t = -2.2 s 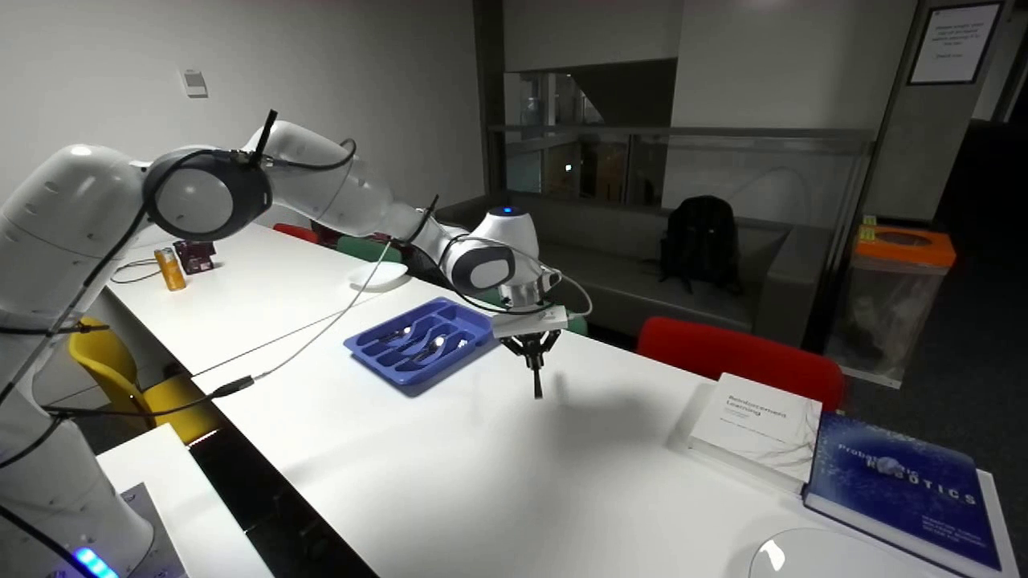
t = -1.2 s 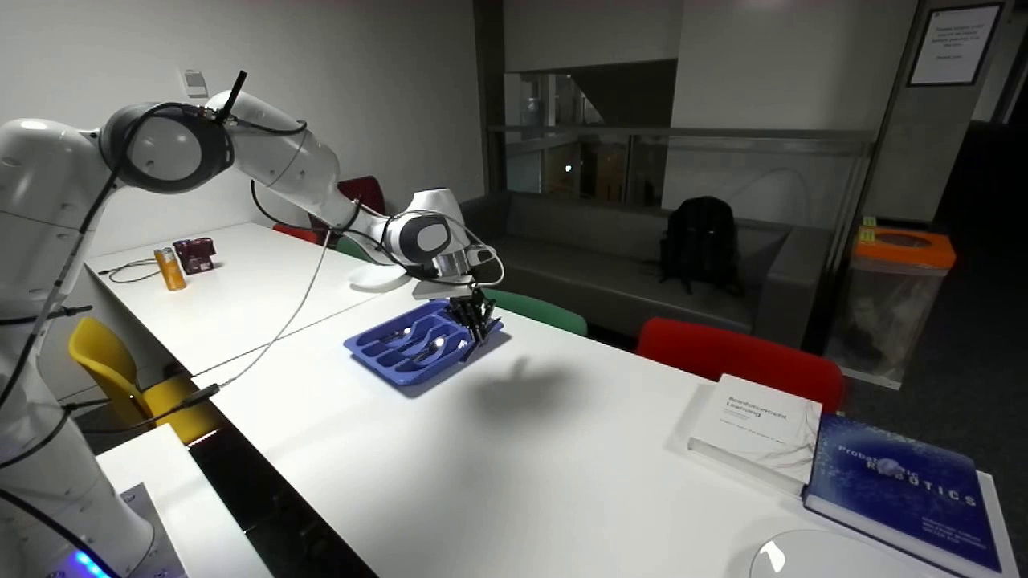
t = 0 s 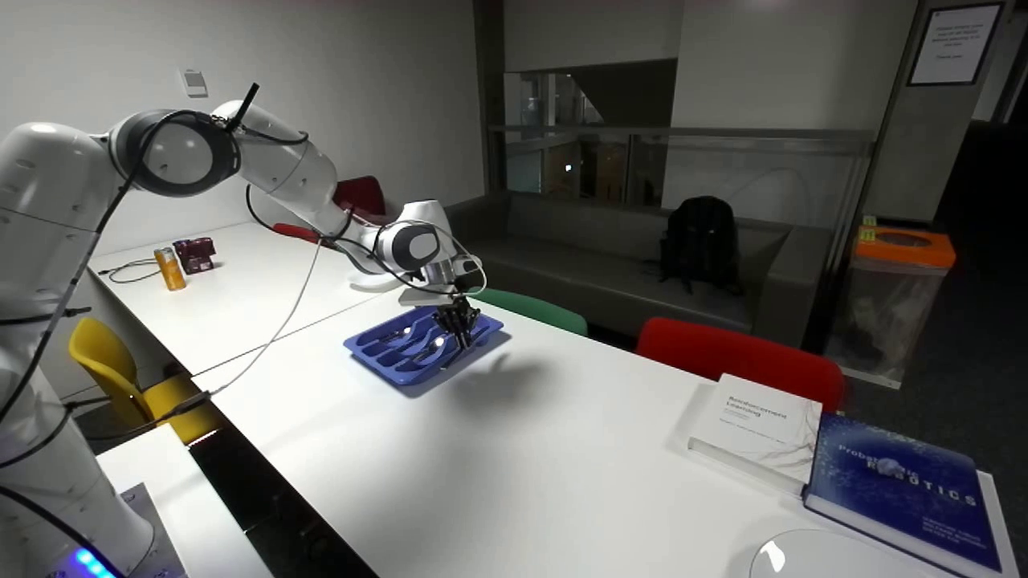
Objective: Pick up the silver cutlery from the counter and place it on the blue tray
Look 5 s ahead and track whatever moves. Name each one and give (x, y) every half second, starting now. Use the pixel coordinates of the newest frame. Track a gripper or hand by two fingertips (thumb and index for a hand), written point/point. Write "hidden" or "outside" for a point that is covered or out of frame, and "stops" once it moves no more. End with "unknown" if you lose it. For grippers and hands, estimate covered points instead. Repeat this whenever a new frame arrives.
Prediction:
silver cutlery piece: (461, 348) (450, 342) (441, 339) (435, 339) stops
human hand: outside outside outside outside outside outside outside outside (47, 329)/(84, 339) (3, 348)/(26, 369) outside
gripper: (469, 348)/(465, 348) (458, 341)/(454, 341) (451, 335)/(447, 335) (442, 335)/(438, 335) stops

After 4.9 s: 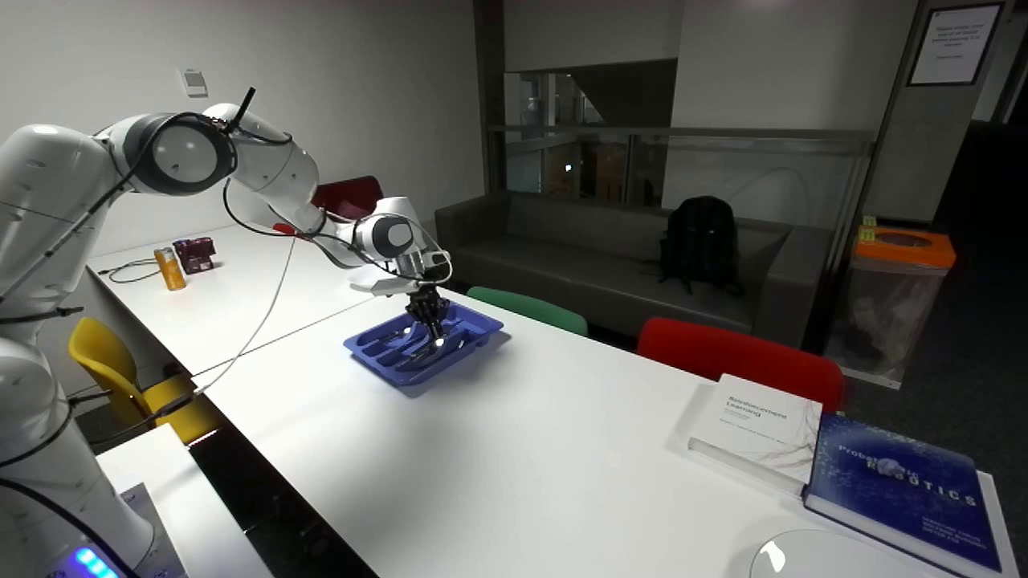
silver cutlery piece: (432, 342) (432, 342) (432, 342) (431, 342) (418, 347) (406, 332) (402, 329) (397, 329) (394, 331) stops
gripper: (440, 338)/(437, 338) (440, 338)/(437, 338) (440, 338)/(437, 338) (440, 339)/(437, 339) (426, 344)/(423, 344) (417, 329)/(414, 329) (413, 325)/(411, 325) (409, 326)/(407, 326) (407, 327)/(404, 327) (402, 329)/(400, 329) (400, 335)/(398, 334)

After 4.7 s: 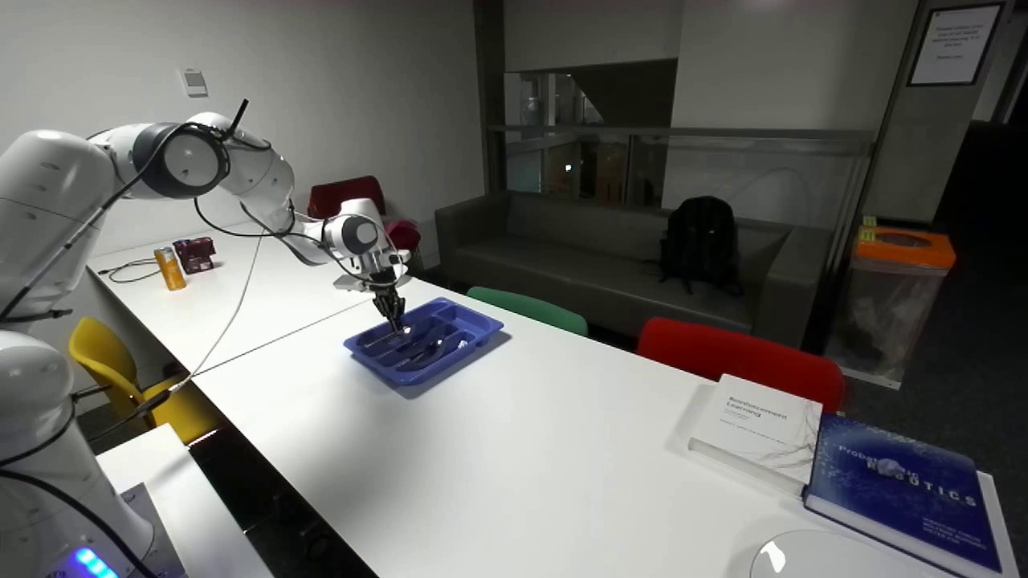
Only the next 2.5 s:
gripper: (401, 331)/(398, 331) (400, 339)/(398, 339) (405, 341)/(396, 339) (414, 325)/(397, 323) (424, 302)/(405, 302) (410, 284)/(389, 281)

